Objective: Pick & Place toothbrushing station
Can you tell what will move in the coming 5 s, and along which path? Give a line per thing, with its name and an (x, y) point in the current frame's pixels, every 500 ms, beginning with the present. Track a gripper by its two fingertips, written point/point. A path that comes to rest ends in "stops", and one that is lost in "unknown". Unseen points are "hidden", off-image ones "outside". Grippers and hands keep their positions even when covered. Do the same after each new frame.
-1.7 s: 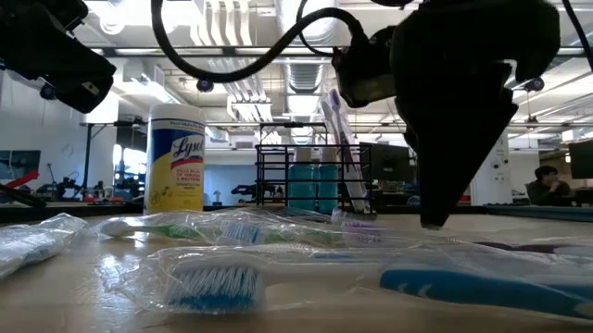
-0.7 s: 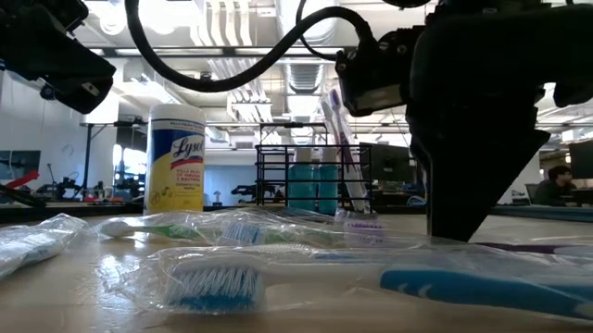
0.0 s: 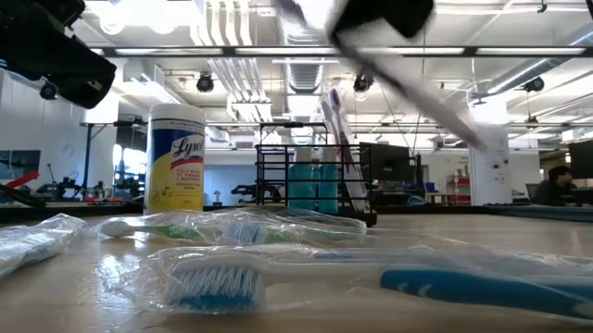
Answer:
purple toothbrush in wrapper: (385, 74) (350, 64) (315, 53) (281, 43) (282, 42) (283, 42) (272, 46) (261, 66) (264, 92) (270, 119) (277, 147)
robot's left gripper: (112, 66)/(108, 63) (147, 4)/(144, 1) (216, 17)/(204, 1) outside (286, 16)/(283, 0) outside outside (261, 40)/(261, 40) (272, 79)/(273, 78) (283, 115)/(283, 115) (283, 132)/(283, 131)
robot's right gripper: (327, 31)/(327, 31) outside outside outside outside outside outside (352, 5)/(350, 9) (369, 36)/(367, 39) (377, 8)/(375, 12) outside

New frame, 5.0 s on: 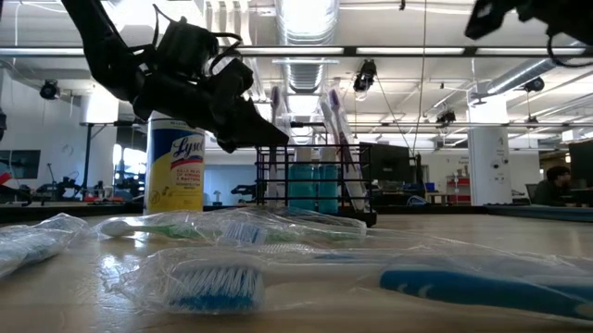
purple toothbrush in wrapper: (277, 147) (271, 146) (265, 145) stops
robot's left gripper: (283, 132)/(283, 131) (284, 124)/(285, 122) (279, 107)/(282, 97) (220, 36)/(215, 10) (174, 37)/(163, 14) (164, 62)/(162, 60) (163, 86)/(163, 85) (161, 88)/(161, 87) (161, 95)/(160, 93) (160, 100)/(159, 98) (160, 100)/(159, 98)
robot's right gripper: outside outside outside outside outside outside outside (414, 42)/(414, 42) (345, 84)/(345, 85) (326, 172)/(325, 173) (332, 220)/(330, 215)

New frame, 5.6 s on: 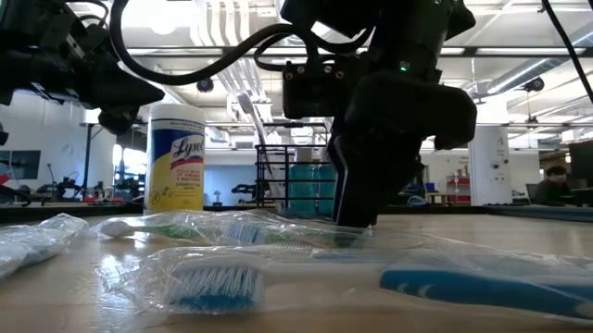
pale green toothbrush in wrapper: (269, 228) (262, 182) (252, 113) hidden hidden hidden (293, 19) (292, 17) (247, 3) (177, 28) (142, 54)
green toothbrush in wrapper: (202, 234) (178, 236) (158, 238) stops
blue and white toothbrush in wrapper: (28, 245) (27, 264) (32, 289) stops
robot's left gripper: (160, 100)/(159, 98) (161, 97)/(160, 96) (156, 70)/(155, 69) (156, 23)/(155, 21) outside outside outside outside outside outside (143, 39)/(142, 38)
robot's right gripper: (339, 257)/(336, 250) (334, 208)/(334, 208) (308, 31)/(307, 32) outside (304, 12)/(303, 14) (298, 42)/(298, 43) (298, 42)/(298, 44) (298, 42)/(298, 43) (305, 31)/(305, 40) (381, 7)/(376, 16) (459, 13)/(459, 14)

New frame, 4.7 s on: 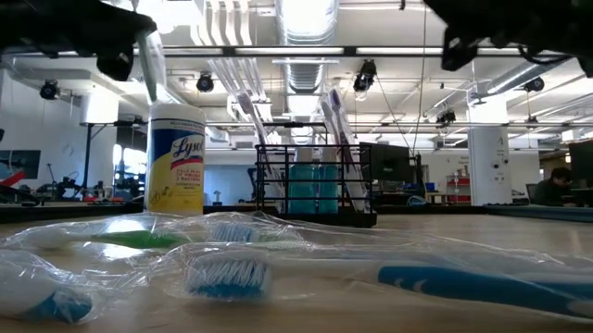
pale green toothbrush in wrapper: (148, 42) (138, 63) (150, 43) (202, 53) (239, 70) (251, 96) (264, 122) (270, 139) (266, 141) stops
robot's left gripper: (150, 28)/(149, 26) (143, 50)/(142, 48) (150, 30)/(149, 28) (195, 29)/(194, 28) (249, 22)/(249, 21) (270, 74)/(270, 74) (278, 117)/(279, 117) (283, 114)/(285, 114) (263, 69)/(265, 60) outside (161, 25)/(160, 24)
robot's right gripper: outside (459, 19)/(458, 19) (457, 21)/(456, 22) (454, 25)/(453, 25) stops

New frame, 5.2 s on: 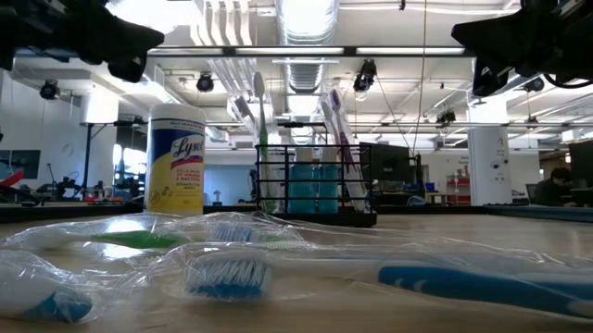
green toothbrush in wrapper: (158, 238) (158, 238) (158, 238) (158, 238) (158, 238) hidden hidden hidden (296, 2) (296, 17) (281, 45)
robot's left gripper: (154, 30)/(154, 30) (145, 31)/(145, 31) (151, 36)/(150, 34) (150, 36)/(149, 35) (149, 42)/(149, 41) (151, 55)/(150, 54) (147, 52)/(146, 51) (133, 54)/(131, 53) (134, 57)/(131, 55) (158, 77)/(157, 76) (183, 52)/(180, 48)
robot's right gripper: (452, 31)/(452, 31) (395, 39)/(394, 40) (266, 4)/(267, 5) (118, 35)/(133, 52) (99, 201)/(131, 202) (141, 249)/(156, 244) (127, 102)/(129, 103) outside outside outside (268, 14)/(268, 15)

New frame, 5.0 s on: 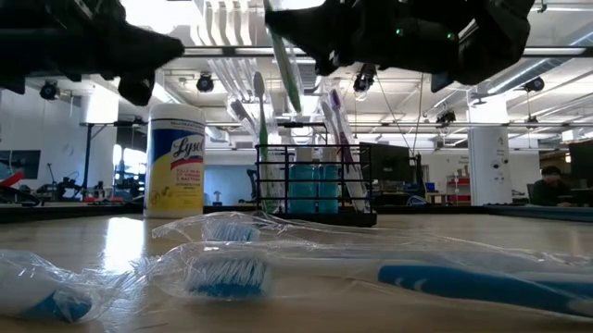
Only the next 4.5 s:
green toothbrush in wrapper: (281, 45) (280, 55) (276, 51) (273, 47) (262, 47) (221, 62) (181, 78) (211, 98) (241, 119) (265, 135)
robot's left gripper: (183, 52)/(180, 48) (232, 42)/(229, 30) (267, 26)/(264, 12) (273, 22)/(273, 20) outside (183, 10)/(182, 9) (179, 45)/(179, 44) (213, 45)/(213, 44) (266, 67)/(266, 66) (275, 111)/(276, 111)
robot's right gripper: (268, 14)/(268, 15) (267, 30)/(267, 30) (267, 35)/(267, 35) (267, 37)/(267, 37) (279, 19)/(278, 31) (396, 5)/(387, 20) (442, 48)/(442, 49) (444, 41)/(444, 42) stops

